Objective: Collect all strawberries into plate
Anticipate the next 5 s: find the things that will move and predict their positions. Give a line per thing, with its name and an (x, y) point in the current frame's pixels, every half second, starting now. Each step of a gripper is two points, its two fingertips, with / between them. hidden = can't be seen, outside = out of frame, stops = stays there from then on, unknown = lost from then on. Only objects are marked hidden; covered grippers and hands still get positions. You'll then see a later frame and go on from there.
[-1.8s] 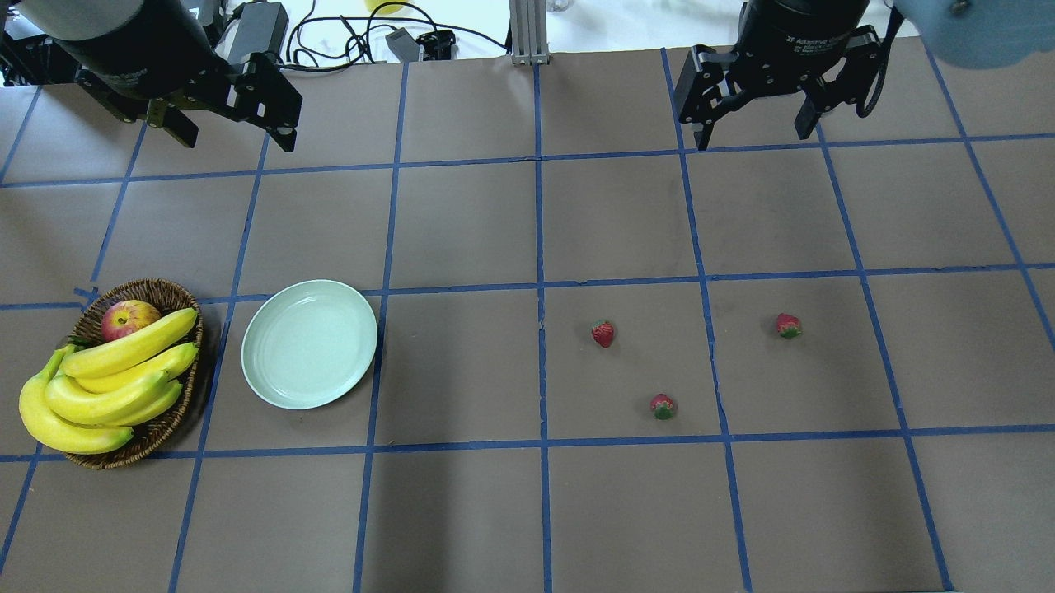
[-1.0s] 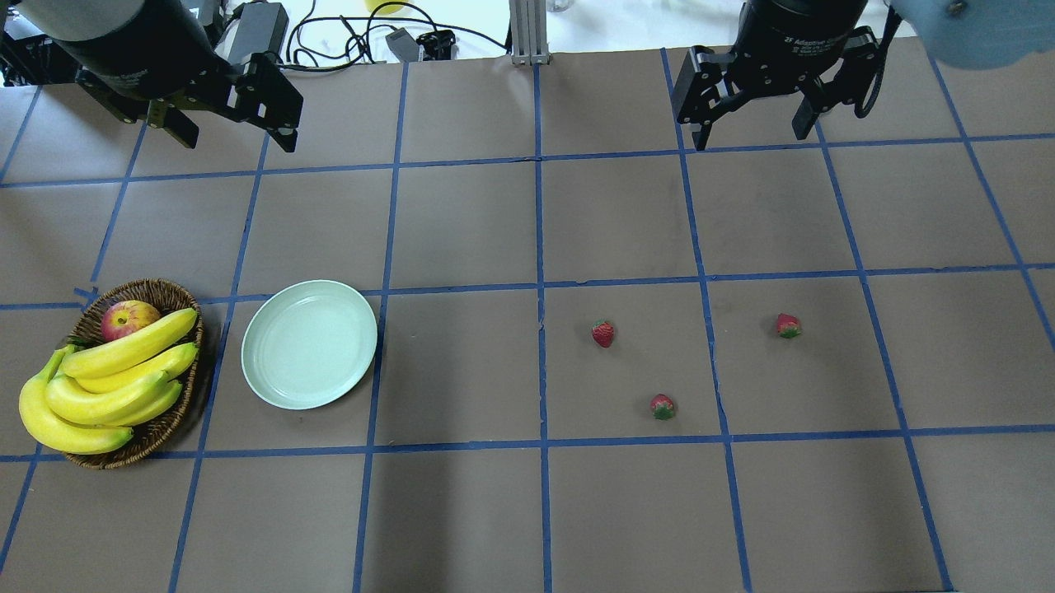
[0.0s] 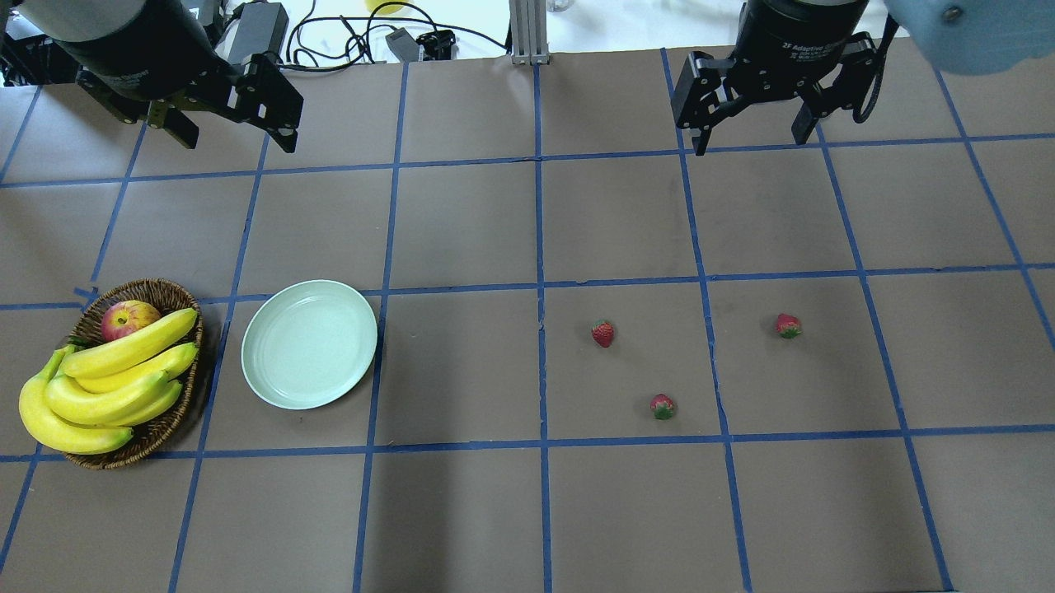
red strawberry: (603, 334) (603, 334) (603, 334) (603, 334) (603, 334) (603, 334) (582, 332) (534, 327) (487, 321) (477, 329) (472, 334)
robot's right gripper: (700, 148)/(792, 139) (696, 153)/(787, 144) (691, 155)/(779, 145) (636, 185)/(709, 174) (586, 287)/(647, 273) (583, 327)/(636, 313) (582, 340)/(620, 330) (573, 324)/(594, 320) (477, 321)/(498, 320) (453, 324)/(501, 319) (548, 300)/(610, 291)

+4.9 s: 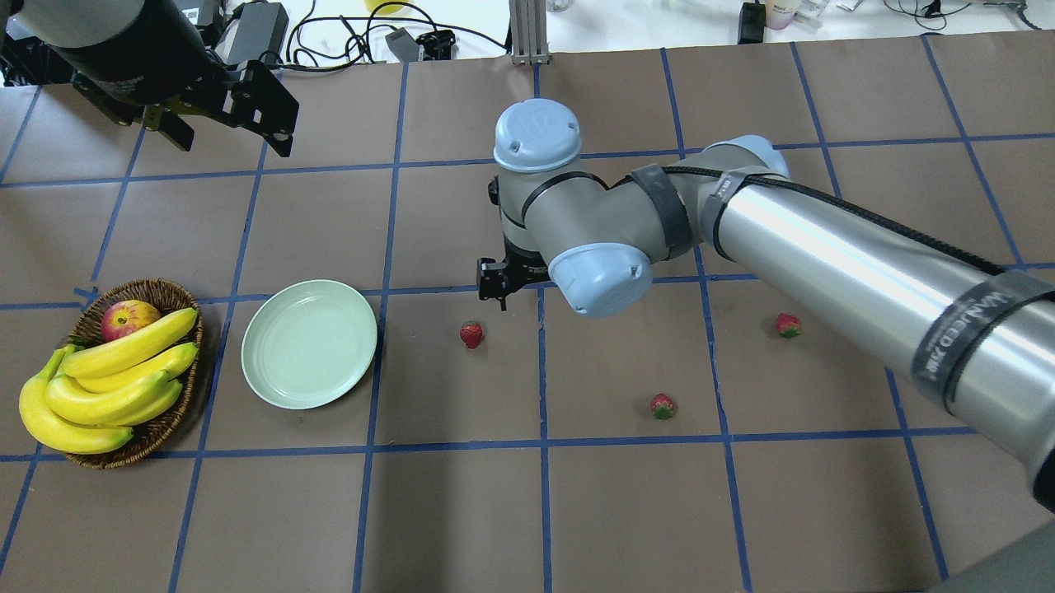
red strawberry: (471, 334) (473, 334) (474, 334) (475, 334) (475, 334) (475, 335) (475, 335) (472, 334) (430, 303) (387, 272) (323, 297)
red strawberry: (663, 407) (663, 407) (663, 407) (663, 406) (658, 371) (643, 312) (627, 307) (610, 303) (580, 308) (550, 312) (491, 326)
robot's left gripper: (195, 144)/(286, 148) (204, 155)/(294, 157) (264, 179)/(346, 173) (362, 249)/(431, 235) (408, 306)/(470, 292) (433, 335)/(491, 323) (443, 343)/(495, 332) (463, 344)/(494, 337) (464, 324)/(484, 322) (392, 275)/(412, 273) (323, 301)/(343, 300)
robot's right gripper: (507, 305)/(569, 296) (614, 331)/(677, 323) (634, 393)/(690, 385) (650, 411)/(675, 407) (646, 381)/(667, 378) (630, 310)/(651, 308) (612, 305)/(633, 305) (597, 306)/(618, 308) (582, 306)/(603, 309) (544, 313)/(564, 316) (481, 328)/(501, 331)

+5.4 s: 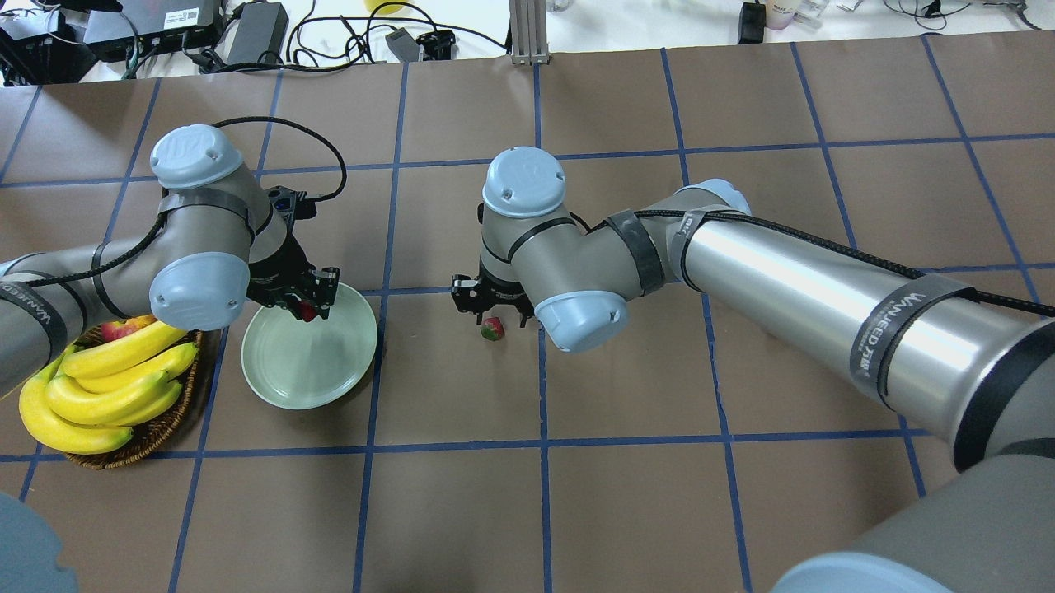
red strawberry: (493, 328) (493, 328) (493, 328) (493, 328) (493, 328) (496, 326) (448, 303) (380, 289) (312, 309) (286, 344) (277, 357)
red strawberry: hidden (788, 326) (788, 326) (788, 326) (788, 326) (788, 326) (777, 307) (728, 291) (611, 292) (513, 306) (503, 315)
robot's left gripper: (306, 315)/(326, 314) (284, 316)/(341, 313) (345, 283)/(404, 284) (427, 299)/(484, 292) (466, 324)/(517, 315) (485, 331)/(517, 327) (477, 318)/(496, 318) (373, 290)/(393, 289) (295, 325)/(315, 325) (267, 337)/(298, 336) (239, 324)/(300, 320)
robot's right gripper: (484, 319)/(518, 322) (556, 266)/(617, 271) (681, 251)/(745, 251) (738, 268)/(800, 265) (753, 309)/(808, 304) (765, 321)/(789, 319) (772, 317)/(788, 316) (724, 283)/(739, 283) (586, 283)/(600, 286) (503, 300)/(517, 302) (488, 295)/(528, 299)

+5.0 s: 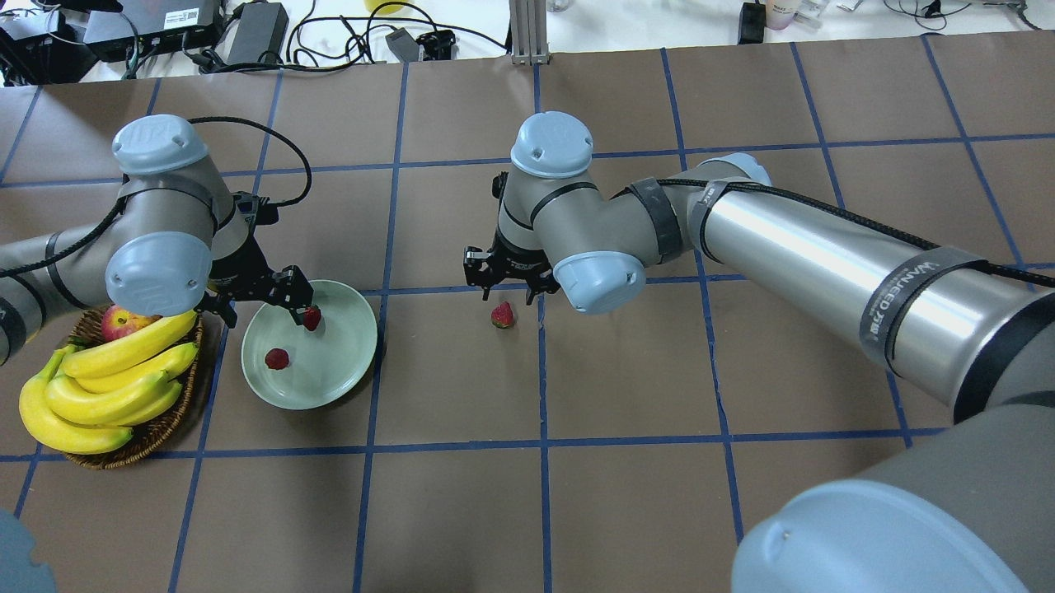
red strawberry: (503, 315) (512, 313) (509, 313) (504, 313) (502, 313) (504, 313) (427, 318) (349, 324) (307, 346) (304, 388) (301, 385)
robot's left gripper: (238, 324)/(300, 320) (286, 293)/(348, 286) (390, 280)/(450, 265) (464, 292)/(519, 274) (485, 311)/(531, 300) (497, 318)/(516, 314) (446, 294)/(466, 293) (338, 307)/(358, 308) (300, 334)/(324, 334) (275, 299)/(339, 297) (280, 213)/(357, 212)
robot's right gripper: (488, 295)/(527, 300) (539, 248)/(606, 251) (633, 178)/(717, 179) (715, 124)/(809, 121) (725, 108)/(821, 106) (722, 101)/(820, 98) (701, 114)/(798, 111) (689, 117)/(784, 116) (689, 118)/(784, 117) (682, 121)/(777, 119) (682, 124)/(776, 122)

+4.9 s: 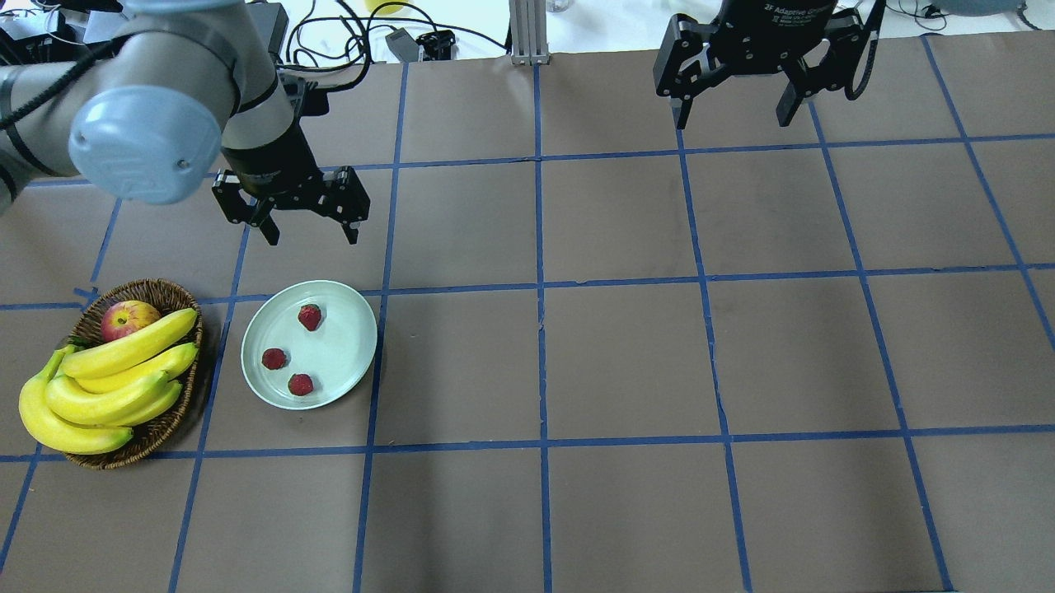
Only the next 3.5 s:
robot's left gripper: (279, 241)/(352, 239) (243, 134)/(331, 132) (173, 133)/(268, 125) (175, 141)/(267, 132) (186, 134)/(275, 124) stops

